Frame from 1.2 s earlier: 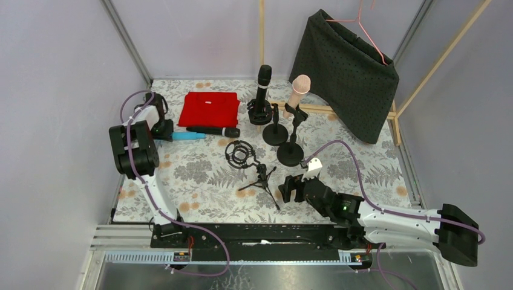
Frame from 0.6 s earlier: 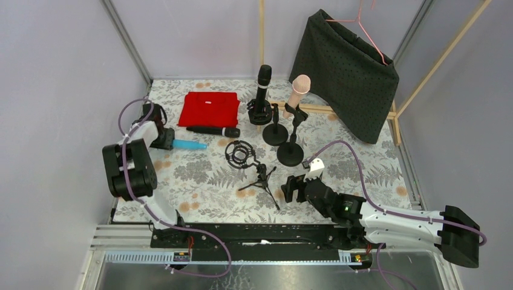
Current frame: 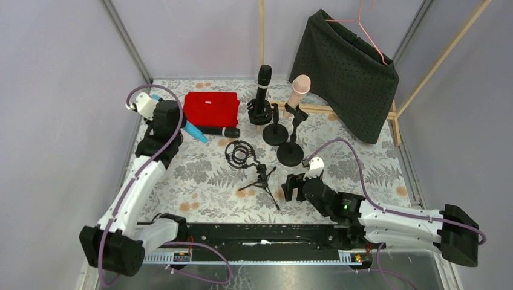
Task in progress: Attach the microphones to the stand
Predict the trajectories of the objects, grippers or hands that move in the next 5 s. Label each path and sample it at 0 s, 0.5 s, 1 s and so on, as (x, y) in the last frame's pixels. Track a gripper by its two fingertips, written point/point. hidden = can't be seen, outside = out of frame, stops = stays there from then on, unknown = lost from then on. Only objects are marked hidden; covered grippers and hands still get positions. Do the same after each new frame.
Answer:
blue microphone: (179, 118) (185, 115) (195, 119) (207, 122) (222, 124) (238, 125) (247, 128) (244, 136) (242, 141) (241, 143) (241, 147)
robot's left gripper: (169, 117)/(175, 110) (181, 110)/(189, 107) (196, 113)/(205, 116) (211, 115)/(218, 125) (233, 118)/(236, 129) (252, 124)/(256, 134) (251, 123)/(255, 133) (246, 133)/(251, 142) (245, 136)/(250, 144) (244, 140)/(249, 147) (244, 140)/(250, 148)
robot's right gripper: (283, 185)/(302, 180) (285, 180)/(305, 174) (292, 170)/(313, 167) (296, 172)/(315, 166) (288, 177)/(303, 166) (288, 179)/(302, 167) (288, 180)/(302, 168) stops

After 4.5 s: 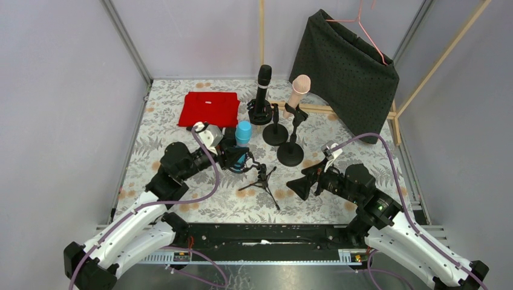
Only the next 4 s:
blue microphone: (241, 143) (241, 147) (241, 151) (240, 155) stops
robot's left gripper: (244, 140)/(249, 147) (244, 140)/(250, 148) (243, 141)/(251, 151) (241, 140)/(251, 153) (220, 120)/(241, 132) (180, 147)/(206, 143) (177, 154)/(202, 148) (170, 154)/(194, 147) (170, 154)/(194, 148)
robot's right gripper: (287, 183)/(301, 171) (287, 183)/(300, 171) (286, 183)/(300, 171) (286, 184)/(299, 172) (292, 172)/(311, 165) (315, 159)/(339, 157) (320, 159)/(344, 159) (327, 156)/(350, 153) (334, 159)/(358, 154)

